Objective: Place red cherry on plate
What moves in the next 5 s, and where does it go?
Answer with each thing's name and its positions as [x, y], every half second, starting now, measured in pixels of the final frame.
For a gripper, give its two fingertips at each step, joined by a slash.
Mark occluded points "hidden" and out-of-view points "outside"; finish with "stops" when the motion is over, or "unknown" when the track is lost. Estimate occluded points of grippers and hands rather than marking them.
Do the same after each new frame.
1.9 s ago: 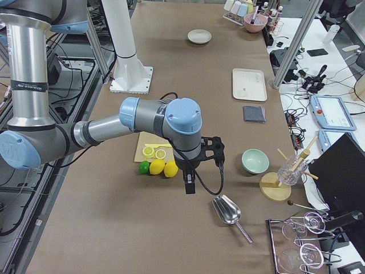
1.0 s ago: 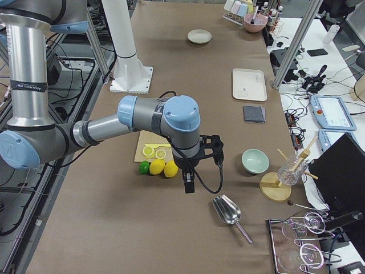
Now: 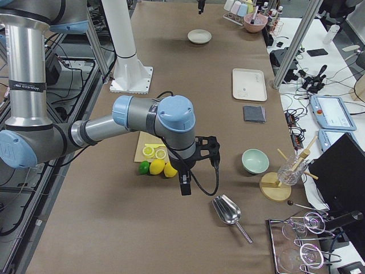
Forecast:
round cream plate: [200, 37] [200, 37] [200, 37] [200, 37] [200, 37] [198, 37] [196, 37] [194, 36] [201, 35] [205, 38] [203, 51]
robot's left gripper: [199, 14]/[197, 15] [200, 24]/[198, 26] [200, 29]/[197, 31] [199, 30]/[197, 32] [197, 33]/[196, 34] [196, 35]/[196, 35] [194, 35]/[194, 35] [193, 32]/[193, 32] [197, 30]/[197, 30] [208, 32]/[208, 32] [206, 48]/[206, 48]
robot's right gripper: [185, 168]/[187, 192] [182, 169]/[183, 193] [181, 169]/[182, 192] [179, 168]/[181, 191] [176, 166]/[178, 189] [175, 165]/[176, 188] [173, 164]/[174, 187] [172, 164]/[173, 187] [171, 163]/[172, 187] stops

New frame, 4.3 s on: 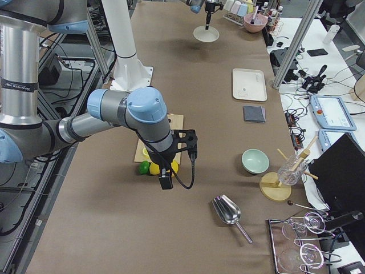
round cream plate: [206, 34] [204, 47] [202, 61] [200, 73] [199, 74] [198, 76] stops
robot's left gripper: [204, 31]/[204, 31] [208, 41]/[208, 41] [202, 58]/[202, 59] [197, 67]/[197, 67] [196, 69]/[196, 69] [199, 62]/[200, 63] [205, 36]/[205, 36] [205, 21]/[205, 22] [209, 3]/[207, 5] outside outside
robot's right gripper: [170, 163]/[170, 187] [170, 163]/[170, 186] [169, 164]/[170, 187] [169, 164]/[169, 188] [168, 165]/[167, 189] [167, 165]/[167, 189] [174, 158]/[175, 181] [184, 139]/[187, 161] [189, 135]/[192, 156] [192, 112]/[195, 130] [190, 101]/[193, 114]

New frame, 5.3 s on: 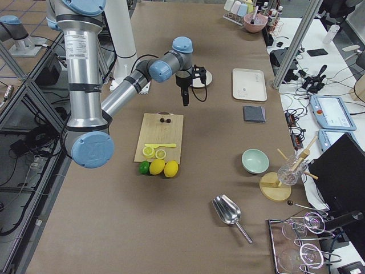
pair of dark red cherries: [165, 120] [165, 120] [165, 120] [165, 120] [165, 120] [165, 120] [165, 120] [165, 120] [166, 112] [175, 95] [191, 74]
robot's right gripper: [184, 93]/[186, 106] [173, 91]/[174, 102] [169, 99]/[169, 109] [169, 111]/[169, 122] [166, 111]/[166, 122] [164, 112]/[163, 122] [162, 116]/[161, 123] [161, 119]/[161, 120] [161, 113]/[161, 113] [169, 93]/[169, 93] [186, 70]/[186, 70]

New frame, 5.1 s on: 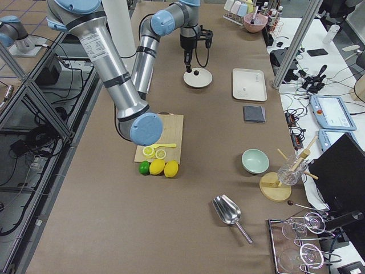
pair of dark red cherries: [193, 71] [200, 65] [207, 59] [205, 67] [199, 75] [196, 79] [196, 78] [197, 77] hidden hidden hidden
robot's left gripper: outside outside outside outside outside outside outside outside outside outside outside/[212, 1]
robot's right gripper: [189, 68]/[189, 68] [204, 55]/[204, 55] [204, 56]/[204, 56] [202, 64]/[202, 64] [193, 72]/[193, 73] [193, 78]/[193, 78] [194, 73]/[194, 76] [197, 57]/[195, 65] [206, 68]/[206, 77] [213, 95]/[217, 107] [219, 126]/[227, 143]

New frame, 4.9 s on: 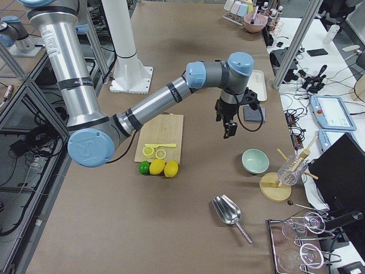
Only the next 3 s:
robot's left gripper: outside/[212, 1] outside/[206, 1] outside/[199, 1] outside/[200, 1] outside/[203, 1] outside outside
robot's right gripper: [218, 121]/[225, 137] [216, 138]/[225, 156] [202, 141]/[209, 160] [199, 147]/[206, 166] [206, 149]/[212, 169] [218, 149]/[223, 169] [221, 149]/[225, 169]

